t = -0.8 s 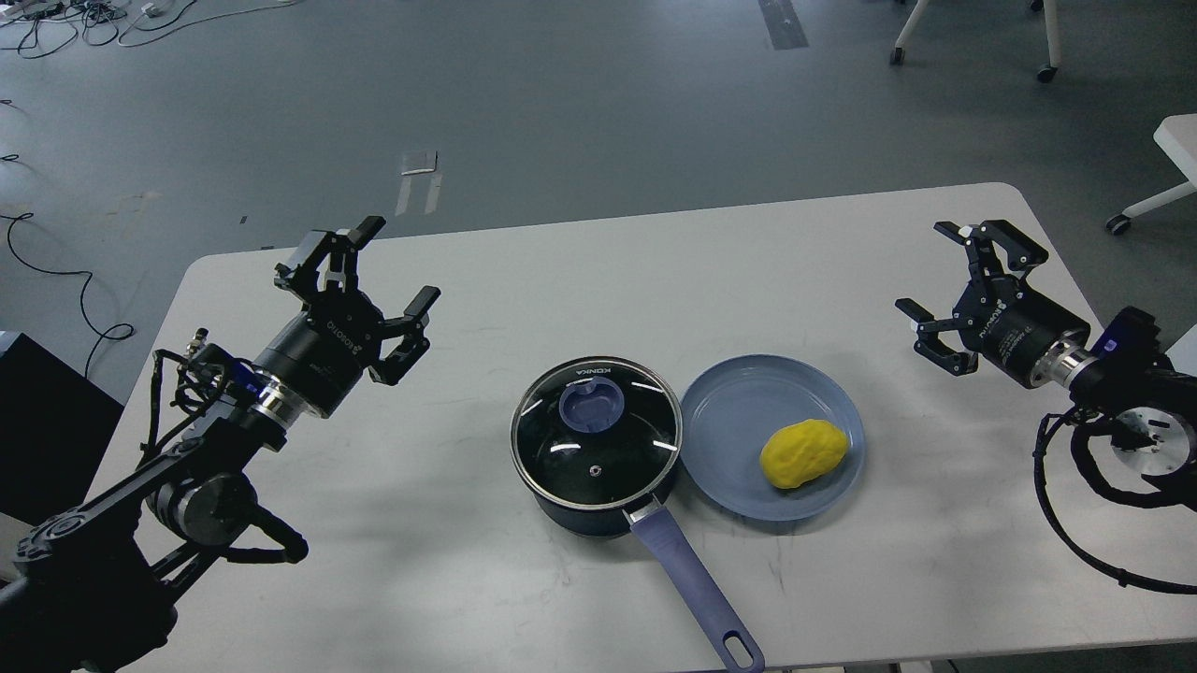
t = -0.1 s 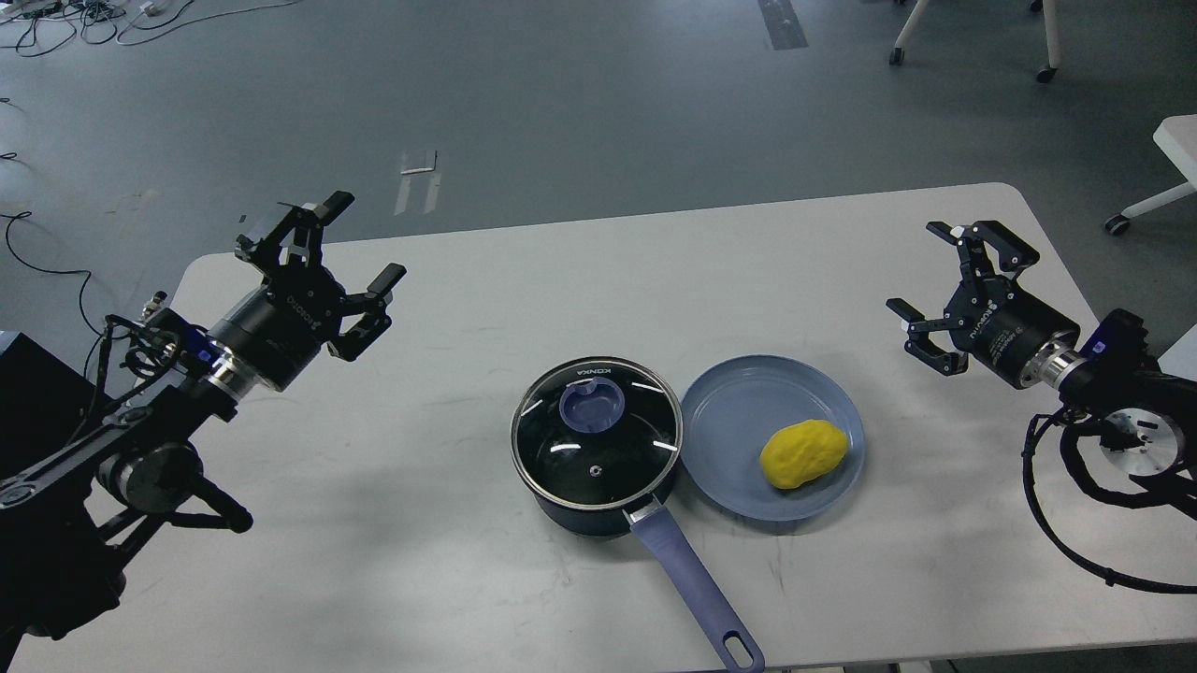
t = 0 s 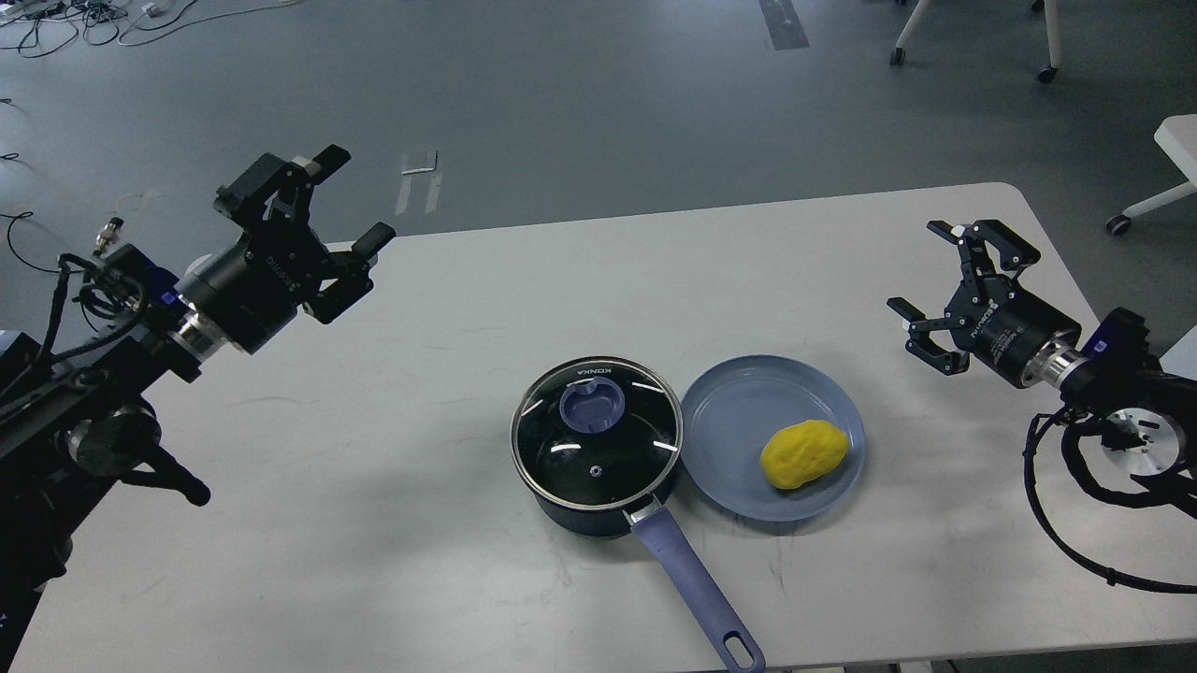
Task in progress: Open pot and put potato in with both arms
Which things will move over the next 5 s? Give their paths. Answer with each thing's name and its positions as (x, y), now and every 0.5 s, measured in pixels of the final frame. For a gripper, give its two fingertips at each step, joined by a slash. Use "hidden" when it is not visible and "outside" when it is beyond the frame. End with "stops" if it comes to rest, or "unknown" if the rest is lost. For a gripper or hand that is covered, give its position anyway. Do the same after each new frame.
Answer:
glass lid with blue knob: (597, 432) (597, 432) (597, 432) (597, 432) (597, 432) (597, 433) (548, 386) (386, 429) (337, 459) (333, 472) (331, 479)
robot's left gripper: (332, 142)/(380, 214) (554, 336)/(515, 299) (610, 404)/(569, 338) (619, 421)/(579, 360) (618, 431)/(580, 374) (631, 426)/(610, 394) (573, 369)/(553, 340) (384, 395)/(359, 372) (352, 447)/(320, 427) (352, 460)/(304, 432) (343, 346)/(292, 342)
robot's right gripper: (937, 223)/(897, 293) (936, 223)/(896, 293) (934, 229)/(895, 299) (932, 230)/(894, 301) (932, 232)/(894, 302) (931, 233)/(894, 303) (931, 231)/(893, 301) (931, 228)/(893, 299) (932, 230)/(894, 300) (932, 231)/(894, 302) (907, 186)/(896, 258)

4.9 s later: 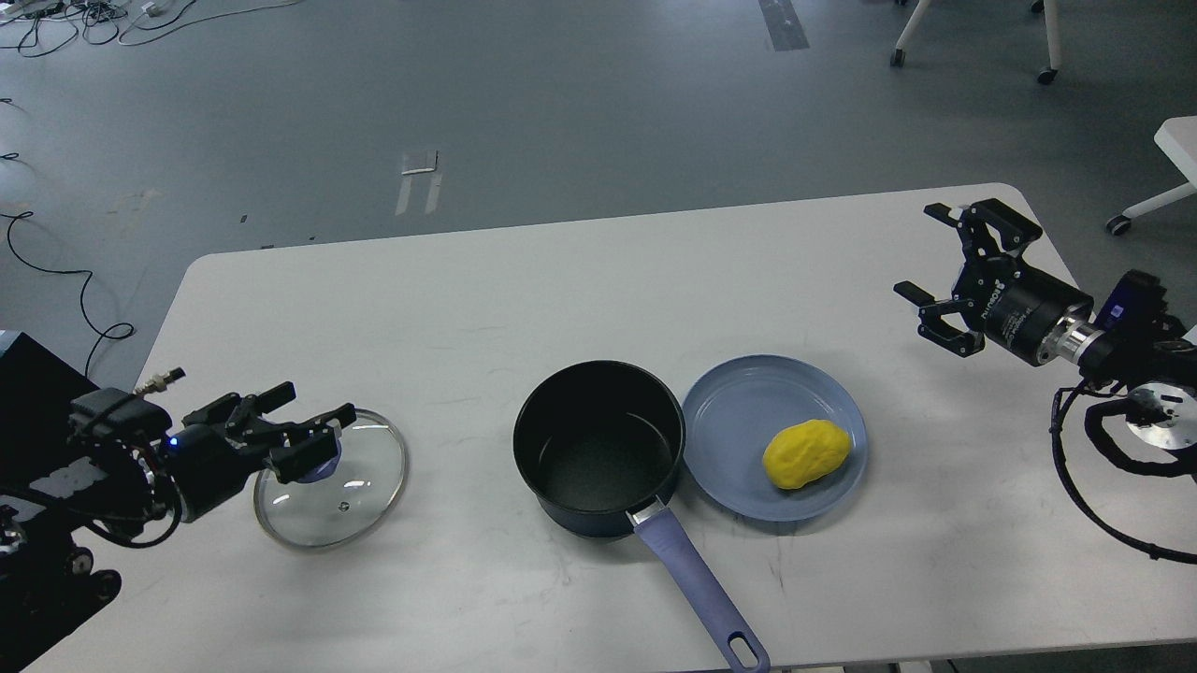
yellow potato: (806, 454) (806, 454) (806, 454) (806, 454) (806, 454) (806, 454) (733, 440) (639, 421) (573, 410) (586, 436) (581, 488)
robot's left gripper: (351, 387)/(296, 371) (280, 112)/(304, 185) (274, 78)/(309, 158) (265, 66)/(303, 147) (264, 66)/(302, 147) (266, 68)/(304, 149) (267, 68)/(304, 148) (269, 67)/(307, 148) stops
robot's right gripper: (927, 199)/(901, 272) (802, 221)/(853, 218) (801, 409)/(816, 332) (827, 470)/(817, 388) (818, 483)/(811, 404) (796, 487)/(789, 419) (795, 451)/(794, 434) (664, 348)/(666, 330) (572, 427)/(579, 400) (574, 443)/(590, 372) (555, 146)/(613, 139)

